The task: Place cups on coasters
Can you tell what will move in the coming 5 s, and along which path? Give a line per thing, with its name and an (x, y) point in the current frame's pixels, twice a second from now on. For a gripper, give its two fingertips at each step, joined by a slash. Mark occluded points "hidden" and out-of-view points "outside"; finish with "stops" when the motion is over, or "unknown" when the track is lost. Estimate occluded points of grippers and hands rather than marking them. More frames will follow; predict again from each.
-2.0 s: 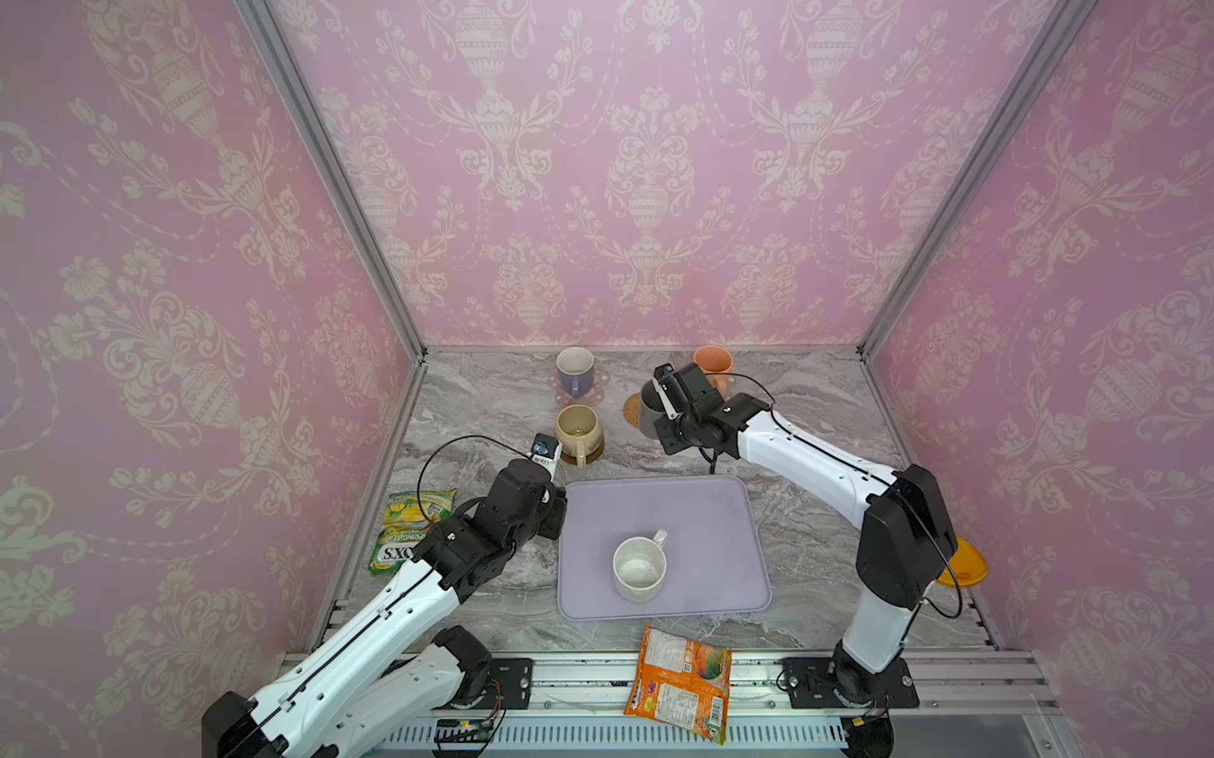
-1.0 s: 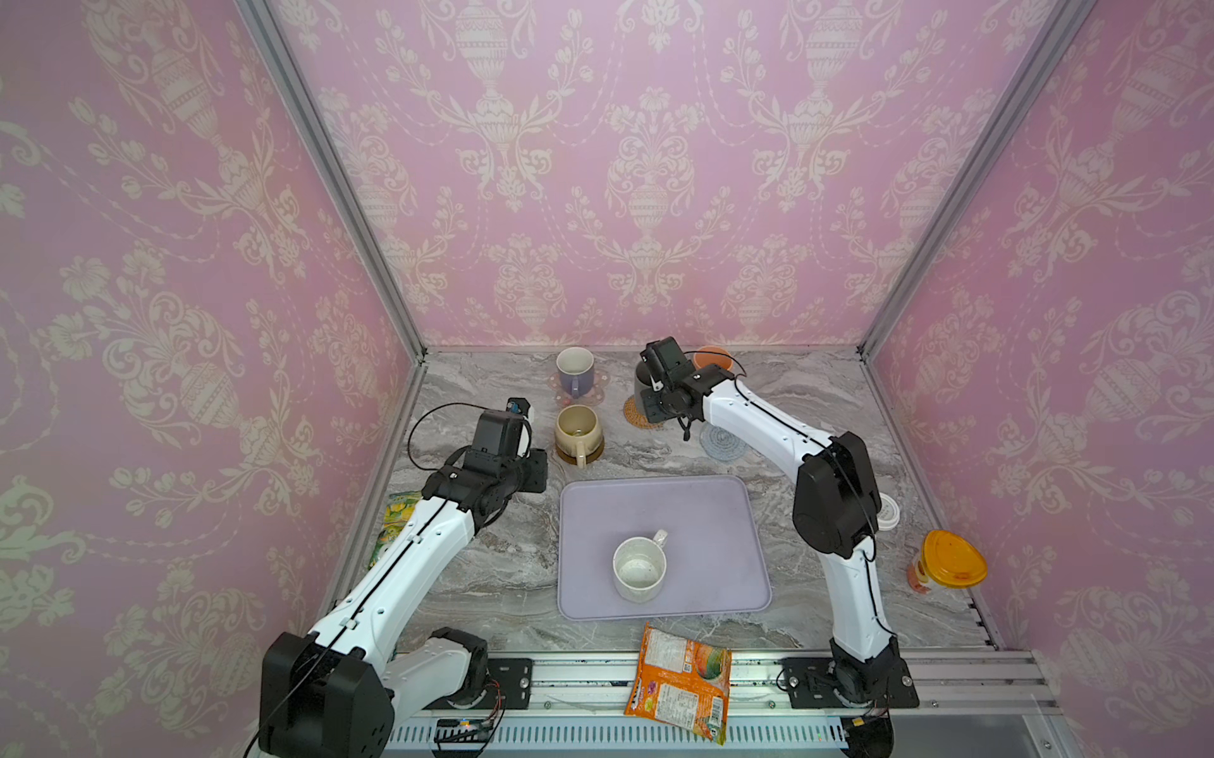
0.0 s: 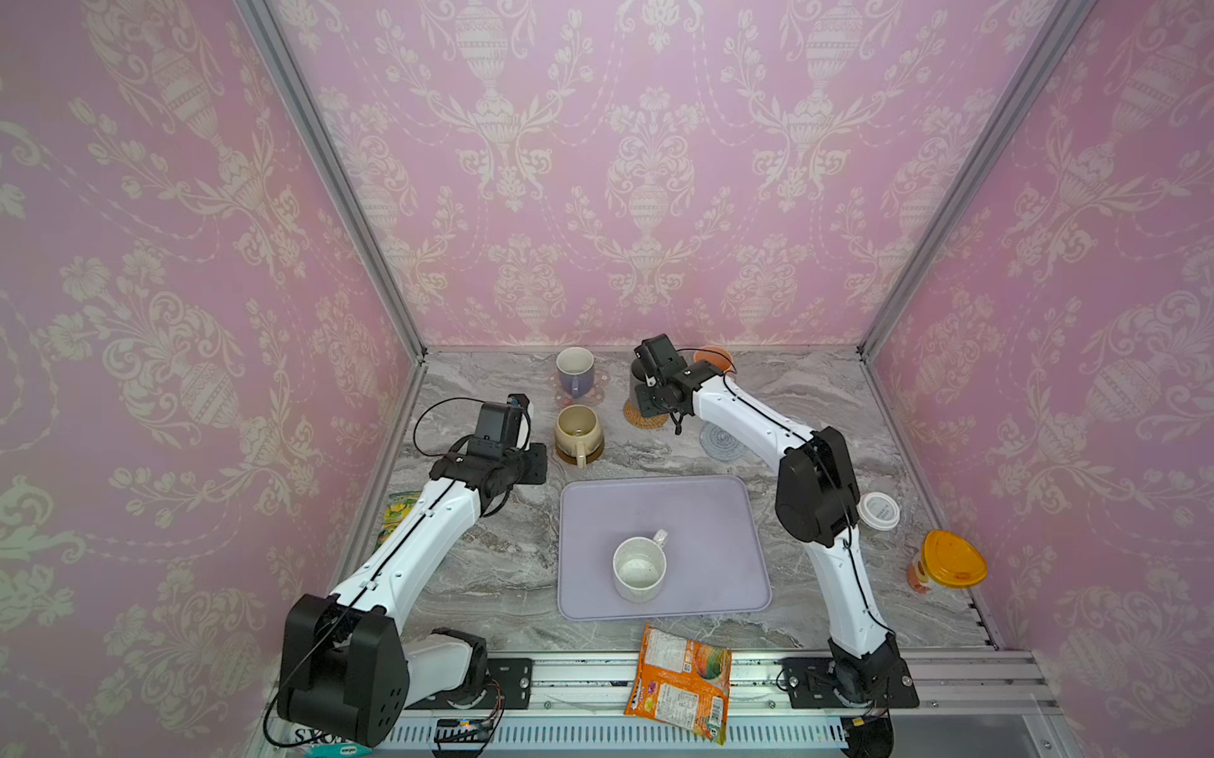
robot's left gripper: (527, 458)/(545, 459) (527, 459)/(545, 459) (529, 457)/(546, 457) (529, 456)/(547, 456) (530, 454)/(547, 455) (530, 452)/(547, 453) (531, 455)/(548, 455) (530, 455)/(548, 455) (531, 454)/(548, 454) (533, 455)/(551, 455) (551, 477)/(568, 477)
robot's right gripper: (652, 398)/(658, 397) (652, 404)/(657, 402) (652, 405)/(657, 403) (651, 410)/(657, 408) (651, 409)/(657, 408) (649, 406)/(654, 404) (650, 405)/(656, 404) (650, 406)/(656, 405) (643, 405)/(661, 402) (660, 410)/(681, 407) (686, 441)/(710, 437)

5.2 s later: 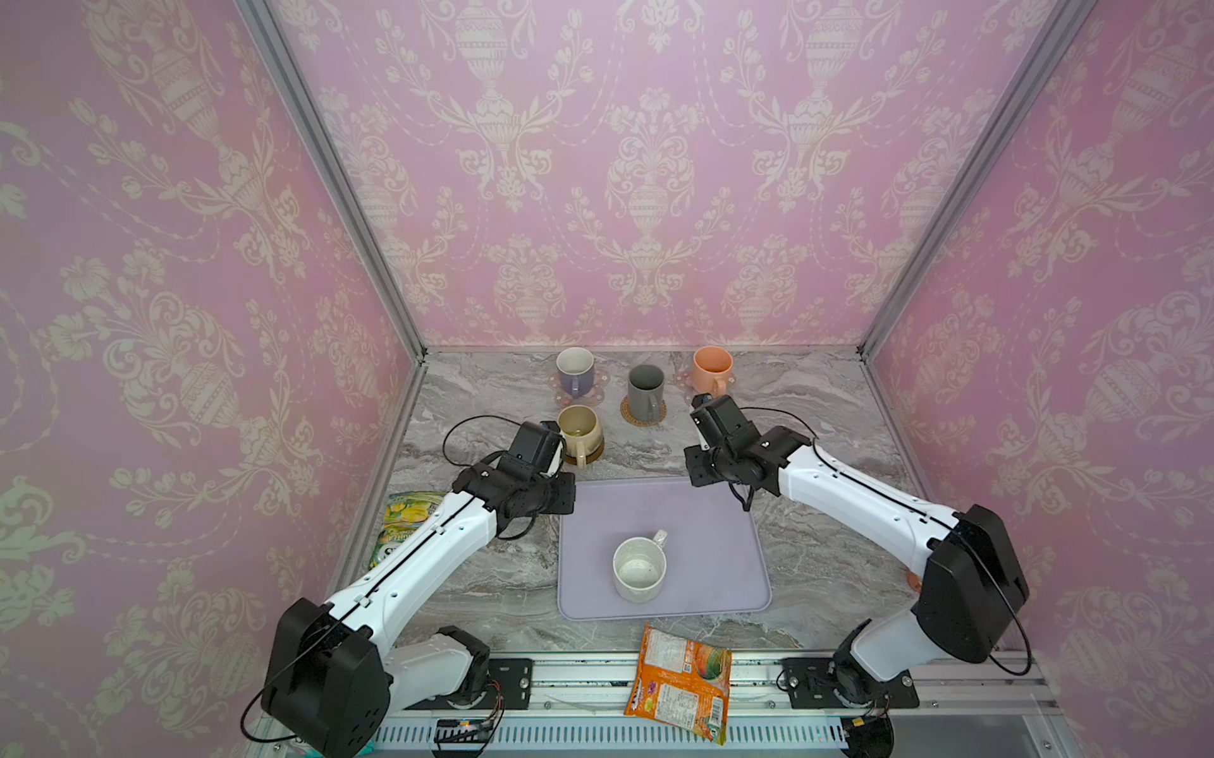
white mug: (641, 567) (641, 567) (641, 567) (641, 567) (642, 565) (646, 559) (652, 551) (659, 545) (670, 548) stops
robot's left gripper: (557, 493)/(574, 494) (555, 528)/(573, 528) (570, 563)/(588, 564) (580, 585)/(597, 586) (604, 598)/(620, 597) (611, 593)/(626, 593) (611, 576)/(627, 576) (617, 555)/(632, 554) (633, 528)/(648, 528) (620, 513)/(637, 514) (609, 550)/(625, 551)
robot's right gripper: (688, 464)/(712, 458) (688, 486)/(711, 479) (664, 497)/(687, 489) (656, 507)/(678, 498) (650, 505)/(672, 496) (655, 511)/(676, 501) (667, 517)/(689, 506) (682, 528)/(704, 516) (694, 533)/(716, 521) (699, 536)/(722, 523) (704, 541)/(725, 527)

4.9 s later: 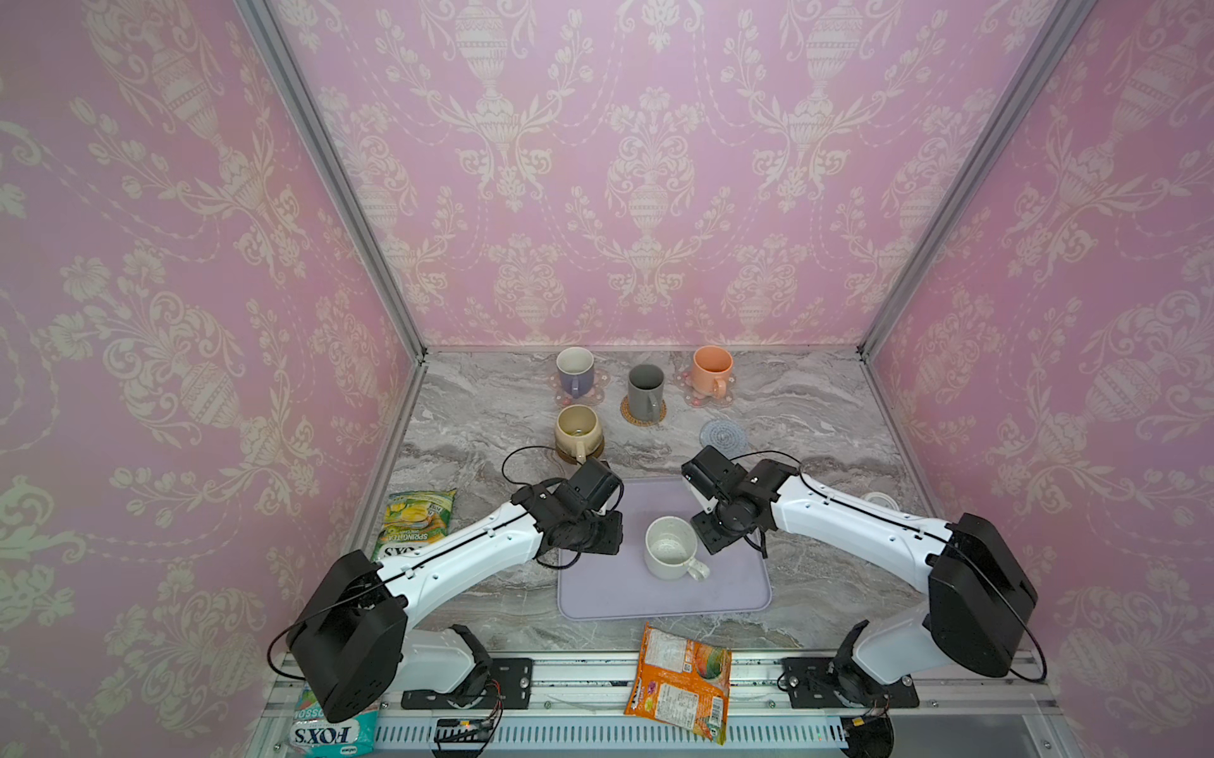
white mug: (671, 548) (673, 548) (675, 532) (675, 529) stops
robot's left gripper: (604, 538)/(621, 540) (636, 572)/(651, 574) (644, 555)/(660, 557) (638, 549)/(654, 551) (618, 534)/(635, 537) (598, 515)/(616, 517) (582, 508)/(602, 508) (580, 507)/(600, 507) (576, 508)/(596, 508) stops
robot's right gripper: (702, 539)/(725, 525) (702, 545)/(723, 531) (703, 552)/(724, 537) (706, 548)/(727, 534) (699, 549)/(719, 534) (695, 557)/(715, 542) (688, 561)/(707, 547) (681, 557)/(697, 546) (684, 558)/(695, 550) stops

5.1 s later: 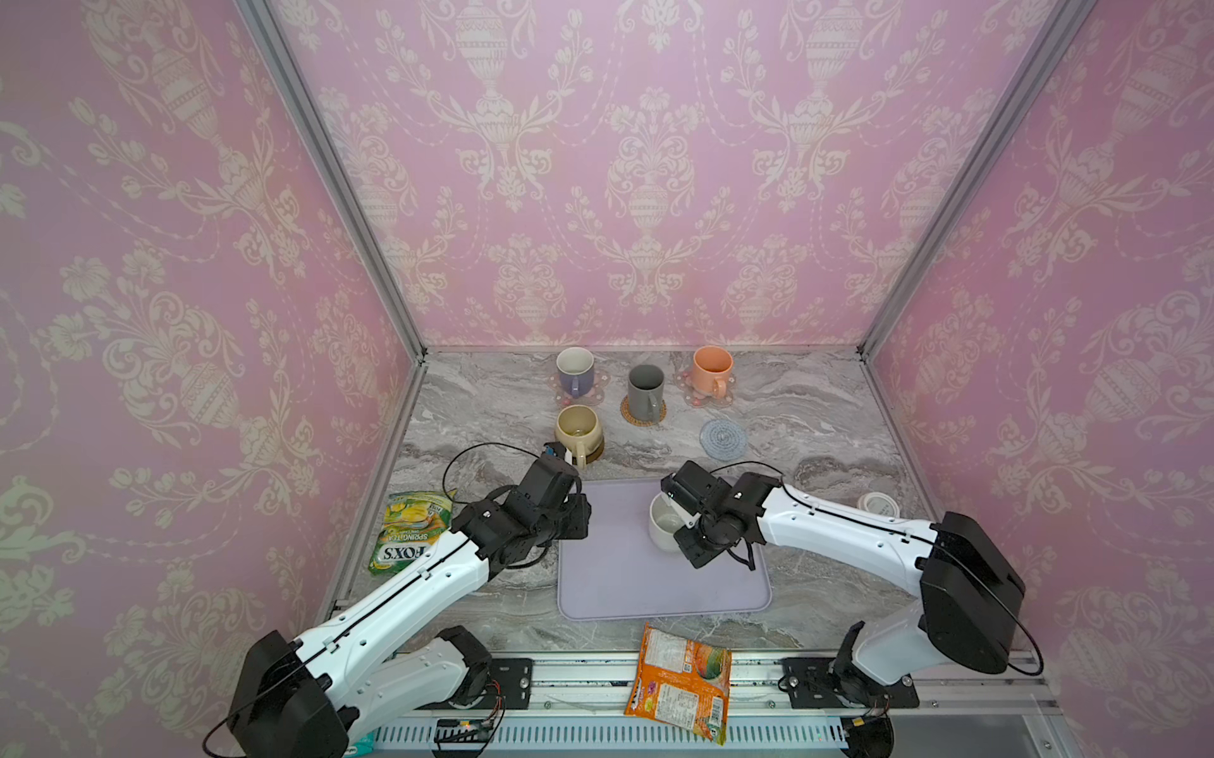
white mug: (673, 521) (708, 500) (739, 480) (757, 470) (755, 464) (744, 447) (740, 440) (737, 433) (735, 426) stops
robot's right gripper: (690, 548)/(697, 543) (717, 529)/(725, 525) (750, 509)/(759, 507) (761, 499)/(769, 498) (758, 492)/(767, 491) (749, 473)/(757, 471) (746, 462)/(754, 460) (742, 450)/(750, 448) stops

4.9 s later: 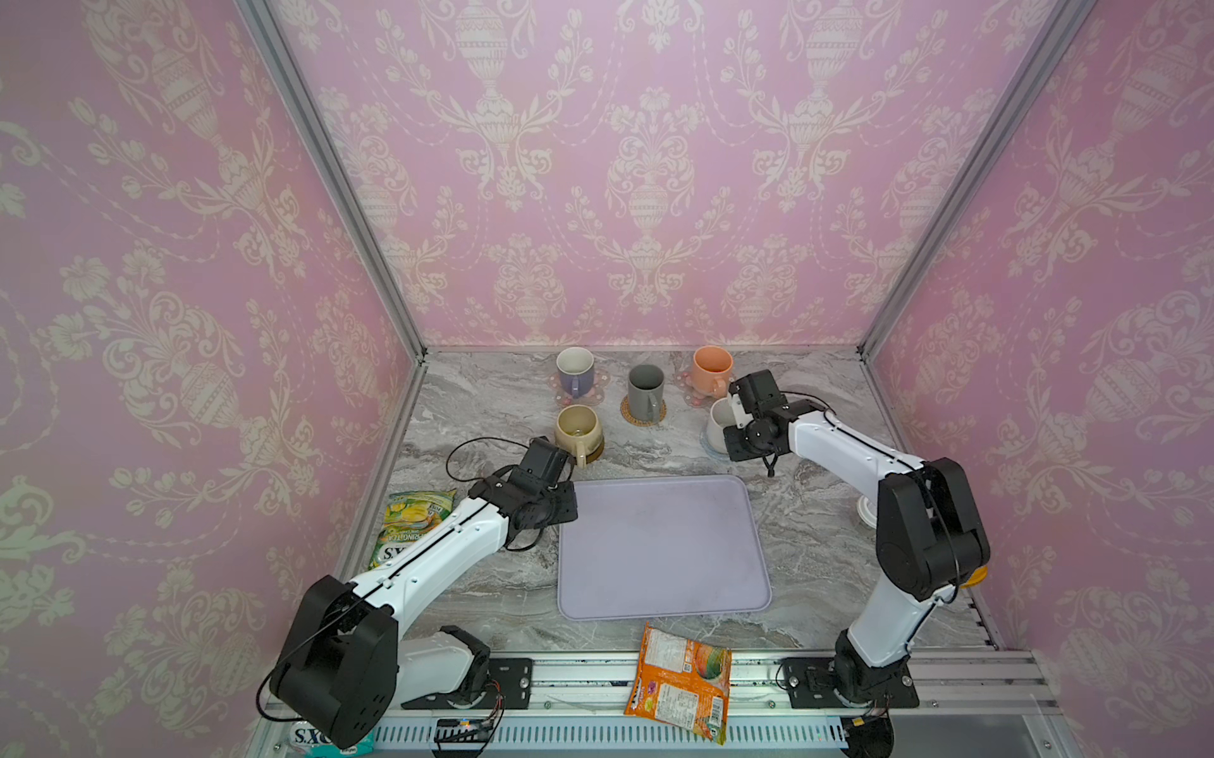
robot's left gripper: (554, 507)/(572, 504) (555, 507)/(574, 504) (556, 508)/(575, 504) (556, 505)/(575, 502) (553, 505)/(572, 502) (532, 505)/(552, 502) (487, 480)/(520, 478) (449, 483)/(493, 473) (424, 496)/(472, 477) (446, 473)/(491, 461) (455, 462)/(500, 453)
robot's right gripper: (735, 446)/(743, 445) (734, 446)/(741, 445) (734, 447)/(742, 445) (729, 446)/(743, 445) (730, 446)/(745, 445) (746, 454)/(766, 452) (766, 456)/(797, 452) (770, 465)/(805, 463) (788, 454)/(829, 459) (771, 452)/(815, 453) (771, 449)/(815, 450)

